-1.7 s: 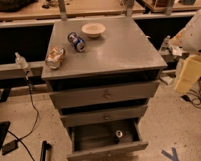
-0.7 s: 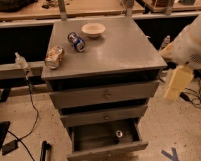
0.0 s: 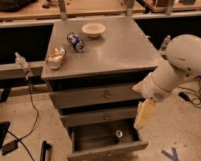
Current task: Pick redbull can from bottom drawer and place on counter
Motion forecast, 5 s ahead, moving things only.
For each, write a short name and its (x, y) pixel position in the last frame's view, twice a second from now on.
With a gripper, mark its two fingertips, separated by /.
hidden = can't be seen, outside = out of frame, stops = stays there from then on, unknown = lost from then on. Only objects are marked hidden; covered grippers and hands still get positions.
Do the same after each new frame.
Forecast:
robot gripper: (132, 88)/(137, 128) (126, 96)/(134, 135) (120, 104)/(131, 142) (117, 110)/(129, 147) (120, 112)/(128, 148) (123, 114)/(127, 150) (124, 116)/(125, 150) (125, 118)/(124, 150) (128, 119)/(124, 149) (130, 121)/(123, 147) (131, 122)/(122, 146)

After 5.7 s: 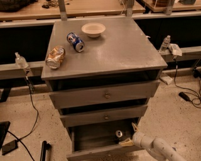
slim Red Bull can: (118, 137) (118, 137) (118, 137) (118, 137) (118, 136) (119, 134) (122, 133) (128, 126) (133, 119) (138, 111) (140, 107)
robot gripper: (132, 123)/(119, 144) (130, 123)/(118, 142) (128, 123)/(116, 142) (123, 125)/(116, 138) (121, 127)/(115, 136) (121, 126)/(117, 134) (124, 125)/(119, 134) (129, 118)/(125, 128) (133, 110)/(130, 121) (139, 101)/(136, 114) (141, 97)/(139, 111)

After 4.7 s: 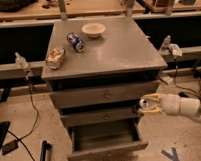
slim Red Bull can: (140, 107) (141, 104) (146, 95) (147, 80) (146, 64) (144, 50) (144, 44) (142, 46) (140, 48) (139, 48) (138, 47)
robot gripper: (141, 97)/(139, 111) (142, 94)/(140, 107) (146, 84)/(144, 98) (148, 68)/(147, 82) (148, 49)/(147, 64) (146, 34)/(145, 49) (144, 29)/(143, 41) (142, 32)/(141, 42) (140, 33)/(139, 44) (139, 34)/(137, 44) (138, 33)/(136, 44)

